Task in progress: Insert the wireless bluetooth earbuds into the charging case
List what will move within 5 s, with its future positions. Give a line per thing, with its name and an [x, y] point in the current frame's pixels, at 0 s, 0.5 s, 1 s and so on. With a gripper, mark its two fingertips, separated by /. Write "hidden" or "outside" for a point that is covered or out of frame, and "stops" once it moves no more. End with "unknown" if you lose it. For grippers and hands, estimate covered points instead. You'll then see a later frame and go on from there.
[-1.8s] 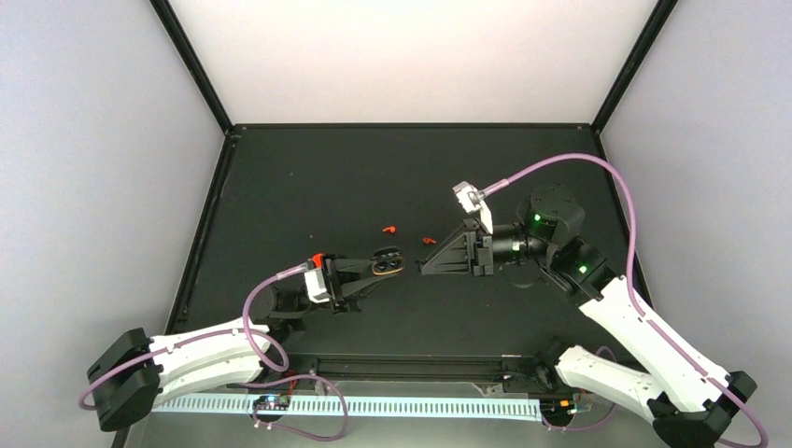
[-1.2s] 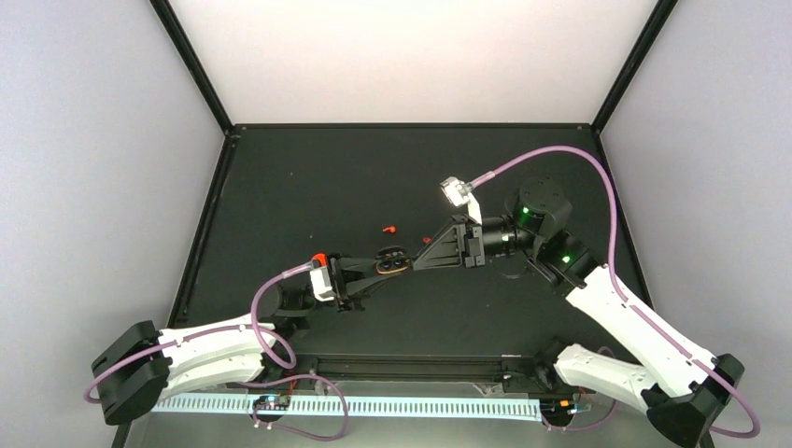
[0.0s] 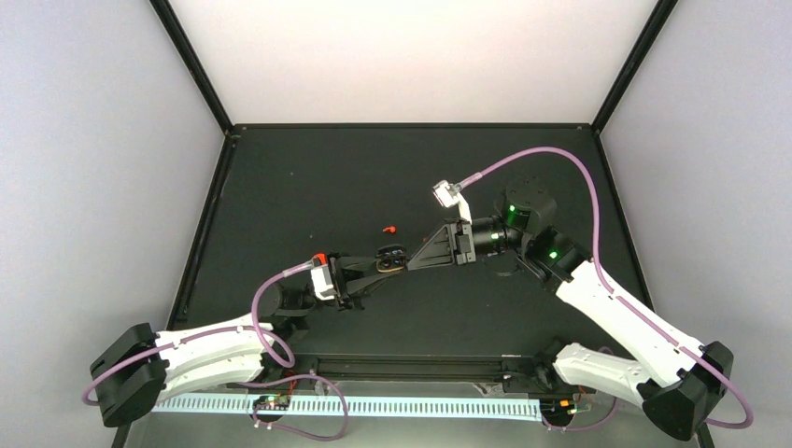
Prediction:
black earbud: [405, 262] [404, 262] [403, 262] [402, 261] [401, 260] [400, 258] [399, 256] [399, 254] [398, 253] stops
right gripper: [407, 261]/[408, 269] [406, 261]/[408, 268] [405, 260]/[406, 267] [405, 260]/[406, 266] [404, 259]/[405, 265] [402, 256]/[404, 262] [402, 254]/[403, 260] [401, 252]/[402, 257] [401, 251]/[402, 256] [403, 245]/[404, 250] [413, 230]/[411, 236]

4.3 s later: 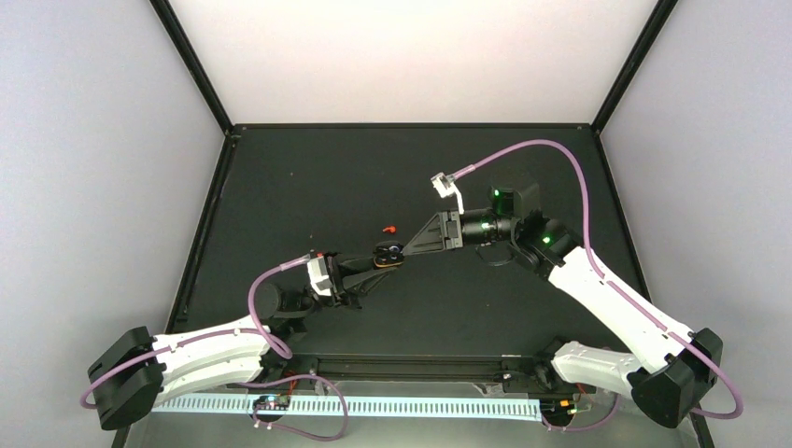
black charging case: [389, 254] [387, 254] [384, 246] [389, 243] [393, 242] [394, 241] [394, 240] [393, 239] [392, 239] [395, 236] [398, 233]
black earbud: [397, 252] [398, 250] [396, 244] [402, 241] [405, 241] stops
left gripper: [389, 255]/[396, 269] [387, 254]/[395, 267] [386, 248]/[392, 261] [392, 243]/[398, 258] [395, 242]/[401, 257] [396, 241]/[402, 256] [396, 241]/[402, 256] [395, 241]/[401, 255] [395, 240]/[401, 255] [397, 238]/[402, 252] [400, 234]/[404, 249]
right gripper: [401, 250]/[402, 255] [405, 239]/[406, 244] [422, 219]/[417, 228] [436, 205]/[420, 222] [432, 206]/[418, 224] [427, 211]/[414, 232] [427, 213]/[413, 235] [426, 214]/[413, 237] [424, 215]/[411, 238] [420, 217]/[409, 241] [422, 218]/[413, 244]

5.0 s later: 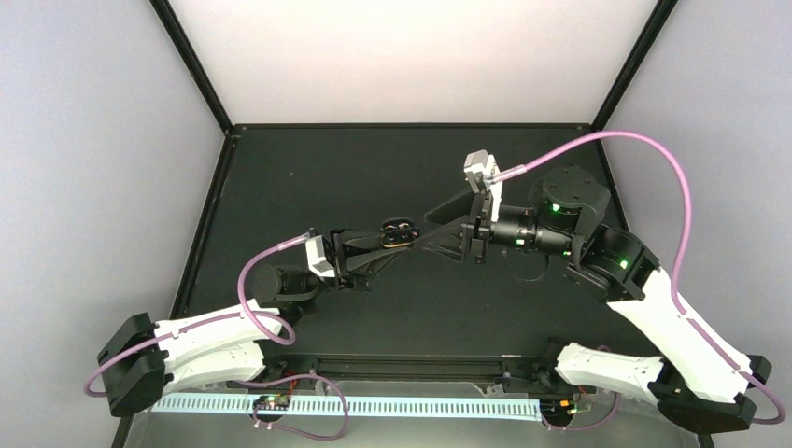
black charging case: [398, 233] [412, 253] [417, 245] [420, 240] [420, 235] [421, 232] [423, 227] [423, 221] [423, 214] stops
black earbud: [406, 235] [420, 257] [423, 247] [426, 244] [426, 238] [427, 235] [428, 230] [428, 222] [428, 215] hidden hidden
left gripper: [400, 234]/[405, 249] [415, 252]/[415, 268] [418, 245]/[421, 260] [421, 240]/[425, 255] [421, 235]/[427, 250] [421, 232]/[428, 247] [421, 227]/[429, 240] [420, 222]/[429, 233] [418, 216]/[428, 227] stops
right gripper: [423, 218]/[415, 244] [443, 232]/[433, 257] [434, 241]/[427, 256] [429, 238]/[427, 247] [437, 229]/[434, 240] [437, 226]/[436, 237] [438, 220]/[436, 230] [438, 213]/[434, 222] [437, 206]/[432, 215] [436, 202]/[432, 211] [427, 204]/[424, 213]

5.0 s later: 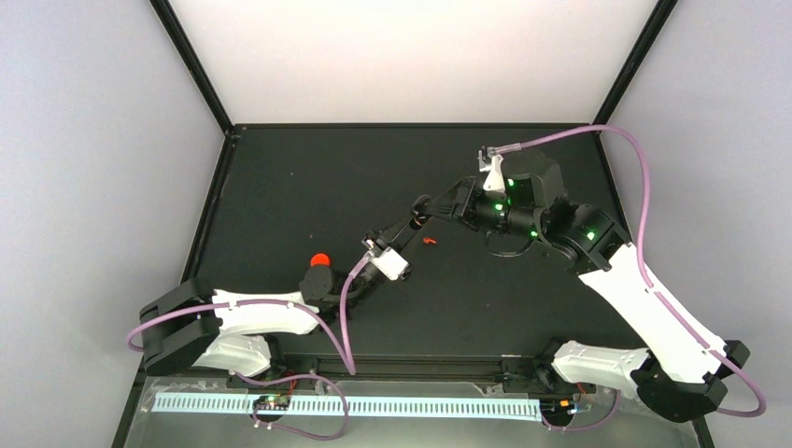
black charging case: [422, 212] [419, 214] [408, 233] [423, 277] [424, 265] [417, 247] [396, 220] [375, 192] stops
black earbud: hidden hidden [416, 236] [431, 283] hidden hidden hidden hidden hidden hidden hidden
left gripper: [416, 214]/[426, 224] [413, 216]/[423, 226] [406, 235]/[415, 247] [426, 275]/[427, 291] [427, 261]/[429, 276] [420, 242]/[423, 255] [400, 214]/[403, 225] [379, 185]/[382, 195] [370, 168]/[378, 187] [323, 190]/[342, 225] [320, 196]/[337, 244]
right gripper: [427, 204]/[424, 213] [425, 204]/[426, 212] [452, 206]/[448, 215] [452, 212]/[438, 233] [463, 216]/[449, 237] [468, 220]/[457, 238] [466, 225]/[461, 237] [464, 230]/[465, 236] [465, 225]/[466, 231] [439, 233]/[442, 239] [434, 237]/[437, 243]

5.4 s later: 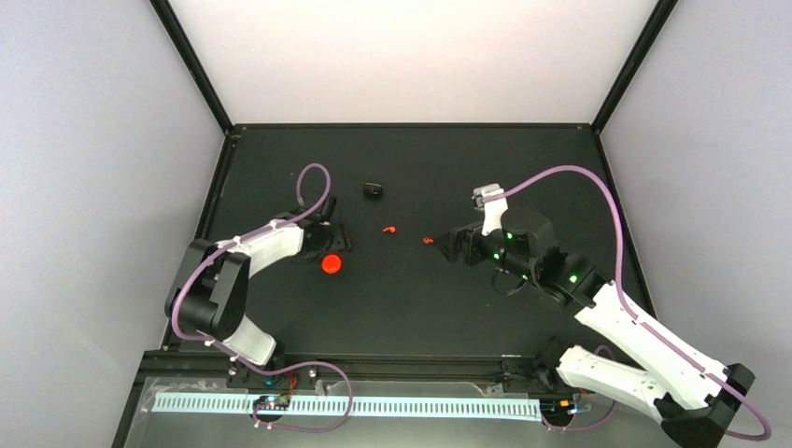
orange charging case: [332, 264] [340, 266] [340, 266] [341, 266] [342, 266] [368, 265] [415, 262] [432, 261] [427, 259] hidden hidden
left gripper: [335, 198]/[351, 246] [333, 218]/[342, 240] [300, 224]/[300, 250] [294, 230]/[296, 256] [291, 233]/[294, 259] [313, 235]/[316, 257] [352, 238]/[355, 252] [398, 249]/[399, 260] [420, 249]/[419, 260] stops
right gripper: [433, 239]/[436, 245] [414, 244]/[411, 254] [339, 254]/[346, 277] [324, 255]/[337, 277] [319, 257]/[333, 278] [355, 257]/[360, 276] [415, 254]/[407, 272] [434, 253]/[424, 271] [429, 252]/[419, 269] [423, 251]/[413, 268] [414, 243]/[404, 267]

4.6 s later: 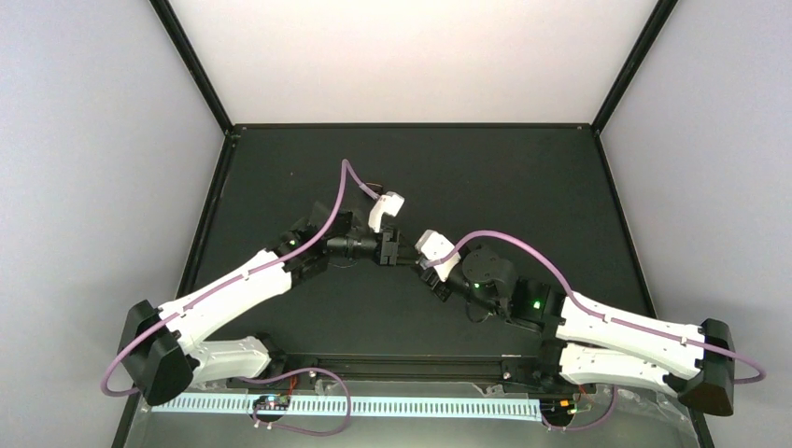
orange charging case: hidden [417, 250] [393, 245] [362, 241] [360, 251] [363, 258] [360, 262] [356, 266] [354, 270] stops
left gripper: [424, 251]/[423, 262] [421, 248]/[420, 258] [395, 242]/[397, 253] [363, 238]/[368, 250] [363, 246]/[365, 260] [366, 253]/[366, 268] [362, 260]/[363, 275] [358, 266]/[360, 281] [355, 270]/[358, 285] stops
right gripper: [422, 251]/[412, 267] [411, 240]/[401, 267] [408, 229]/[395, 261] [405, 220]/[387, 253] [388, 221]/[373, 258] [382, 223]/[373, 262] [395, 220]/[393, 250] [408, 217]/[413, 239] [415, 215]/[423, 230] [412, 217]/[419, 231] [414, 236]/[437, 252]

